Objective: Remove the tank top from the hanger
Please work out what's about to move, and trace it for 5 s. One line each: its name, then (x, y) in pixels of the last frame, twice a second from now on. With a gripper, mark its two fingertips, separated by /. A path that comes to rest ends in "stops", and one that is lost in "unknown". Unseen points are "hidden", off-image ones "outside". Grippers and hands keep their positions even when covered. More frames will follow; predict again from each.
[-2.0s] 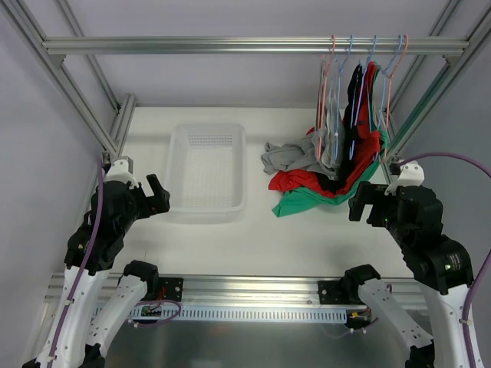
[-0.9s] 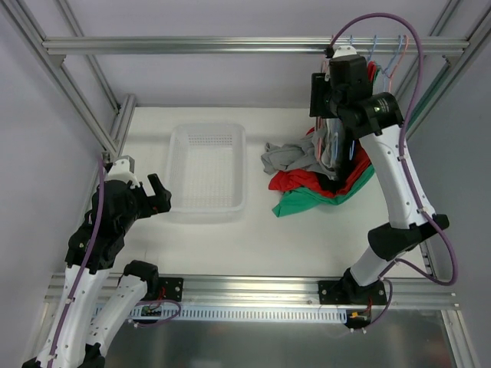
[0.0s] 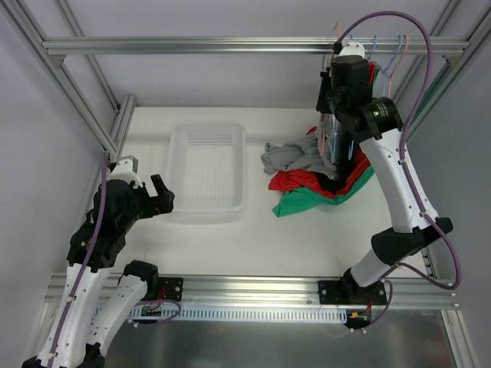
grey tank top: (302, 150) (305, 141) (297, 161) (305, 174) (305, 175) (298, 173) (295, 192) (289, 216) (288, 222) stops
pink wire hanger: (327, 92) (323, 117) (320, 159) (329, 176) (331, 178) (333, 194) (343, 184) (342, 110) (338, 134) (305, 101) (300, 98)
white tank top: (331, 132) (328, 134) (325, 140) stops
robot's left gripper: (144, 197)/(173, 193) (150, 196)/(178, 194) (228, 164)/(248, 177) (279, 126)/(294, 140) (293, 134)/(296, 137) (274, 124)/(275, 124) (263, 131)/(263, 131) (277, 221)/(277, 222) (249, 213)/(265, 229) (239, 202)/(251, 225) (237, 206)/(251, 227)
robot's right gripper: (324, 97)/(324, 97) (320, 120)/(321, 120) (322, 176)/(322, 176) (334, 197)/(334, 197) (335, 197)/(335, 197) (335, 208)/(335, 207) (363, 245)/(364, 245) (335, 155)/(336, 154) (339, 159)/(339, 159) (304, 117)/(305, 117) (297, 107)/(298, 107)

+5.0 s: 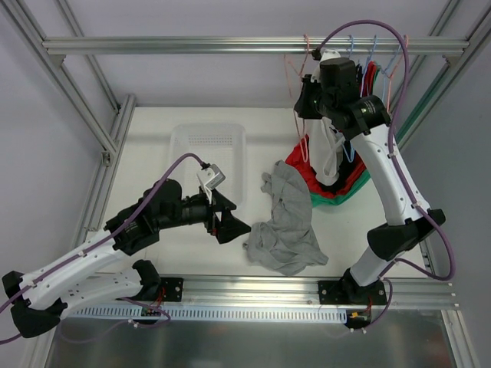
grey tank top: (288, 222) (288, 222) (287, 222) (278, 219) (254, 179) (210, 128) (207, 155) (208, 151) (211, 166) stops
robot's left gripper: (237, 206)/(251, 227) (255, 203)/(274, 221) (280, 223)/(299, 241) (281, 237)/(281, 237) (248, 146)/(249, 147) (201, 98)/(202, 98) (206, 124)/(207, 124) (201, 121)/(208, 121) (191, 136)/(221, 137) (208, 172)/(235, 178) (205, 170)/(233, 177)
robot's right gripper: (297, 107)/(297, 107) (302, 131)/(331, 130) (341, 196)/(370, 185) (341, 211)/(369, 198) (341, 202)/(370, 191) (336, 195)/(365, 185) (321, 171)/(350, 164) (322, 158)/(353, 152) (334, 107)/(355, 104) (338, 102)/(342, 102) (333, 100)/(333, 100)

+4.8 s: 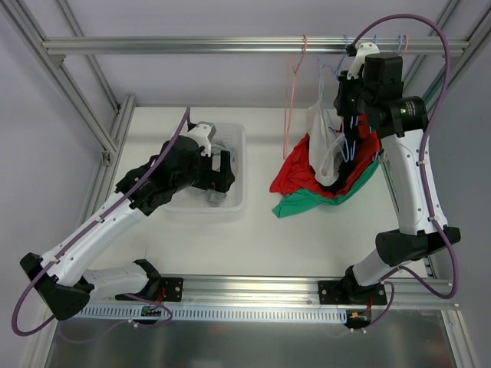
white tank top: (325, 141) (325, 136) (325, 143) (337, 184) (330, 209) (327, 213) (325, 218) (322, 218) (305, 226) (293, 237) (280, 249)
blue wire hanger: (336, 97) (336, 89) (342, 117) (369, 174) (370, 192) (368, 192) (365, 193) (362, 193) (357, 195) (351, 154) (378, 124)
robot's left gripper: (207, 171)/(234, 177) (207, 169)/(234, 177) (247, 165)/(270, 185) (311, 119)/(327, 144) (332, 132)/(339, 146) (325, 139)/(331, 150) (321, 141)/(326, 150) (322, 142)/(322, 143) (282, 112)/(283, 112) (258, 187)/(258, 187) (269, 231)/(269, 232)
robot's right gripper: (336, 103)/(337, 103) (331, 93)/(331, 93) (342, 123)/(342, 123) (381, 203)/(381, 203) (380, 216)/(380, 216) (377, 216)/(377, 216) (376, 214)/(376, 214) (373, 213)/(373, 213) (370, 254)/(370, 254) (354, 192)/(354, 192) (370, 144)/(370, 144)

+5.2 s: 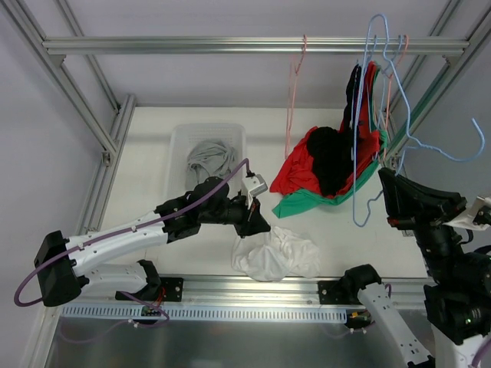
white tank top: (275, 252) (275, 252) (275, 252) (275, 252) (275, 253) (272, 245) (265, 216) (219, 139) (207, 160) (202, 170) (203, 169)
blue wire hanger: (390, 127) (339, 147) (325, 91) (318, 97) (314, 98) stops
robot's left gripper: (270, 227)/(271, 228) (252, 195)/(270, 217) (242, 197)/(262, 217) (250, 207)/(268, 227) (270, 236)/(287, 258) (266, 249)/(278, 262) (264, 232)/(265, 233) (211, 128)/(212, 128) (194, 144)/(212, 143) (184, 147)/(214, 148) (196, 173)/(224, 179)
robot's right gripper: (383, 167)/(383, 167) (339, 152)/(339, 152) (324, 95)/(324, 95) (313, 104)/(317, 104) (330, 144)/(362, 138) (331, 181)/(359, 167) (337, 190)/(365, 175) (337, 178)/(367, 166) (328, 163)/(358, 154) (347, 109)/(374, 107) (350, 102)/(362, 101)

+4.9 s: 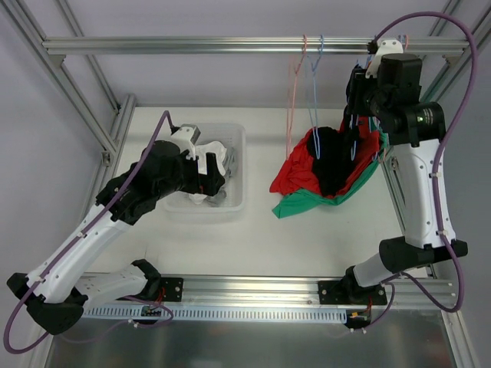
black tank top: (340, 147) (339, 145) (339, 143) (341, 142) (346, 180) (347, 201) (346, 202) (333, 205) (308, 222) (288, 235) (288, 235)
blue wire hanger: (360, 100) (359, 97) (362, 105) (368, 122) (377, 174) (379, 206) (377, 213) (375, 201) (372, 135) (396, 100) (368, 153)
robot's left gripper: (196, 173)/(224, 179) (194, 173)/(222, 179) (196, 174)/(223, 180) (222, 176)/(246, 190) (293, 136)/(313, 165) (334, 140)/(342, 161) (336, 144)/(337, 144) (284, 91)/(284, 92) (267, 200)/(268, 201) (261, 247)/(261, 247) (259, 227)/(267, 241)
robot's right gripper: (351, 100)/(366, 100) (358, 101)/(358, 101) (363, 94)/(363, 94) (368, 127)/(368, 127) (378, 200)/(378, 200) (386, 233)/(386, 233) (383, 237)/(383, 237) (404, 280)/(404, 280) (368, 194)/(368, 194) (384, 146)/(384, 146) (370, 173)/(370, 173)

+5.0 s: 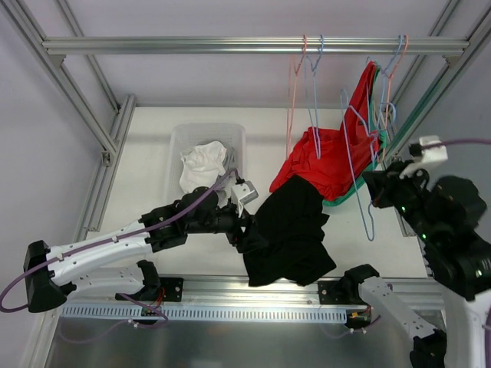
black tank top: (288, 235) (288, 235) (288, 235) (288, 235) (288, 235) (274, 217) (226, 169) (203, 151) (209, 170) (209, 174) (209, 175)
blue wire hanger: (364, 157) (354, 100) (338, 91) (330, 97) (337, 97) (329, 97) (328, 97) (331, 97) stops
robot's left gripper: (258, 224)/(268, 242) (250, 217)/(262, 241) (249, 219)/(261, 243) (258, 218)/(274, 238) (274, 228)/(294, 246) (281, 240)/(281, 240) (236, 161)/(237, 161) (207, 125)/(208, 125) (206, 171)/(206, 171) (179, 148)/(208, 143) (167, 159)/(196, 157)
robot's right gripper: (366, 171)/(366, 171) (354, 106)/(354, 106) (339, 95)/(339, 95) (326, 104)/(335, 105) (349, 141)/(383, 136) (361, 183)/(397, 171) (354, 185)/(388, 175) (353, 178)/(387, 168) (344, 170)/(376, 162) (357, 119)/(391, 118) (363, 107)/(386, 107)

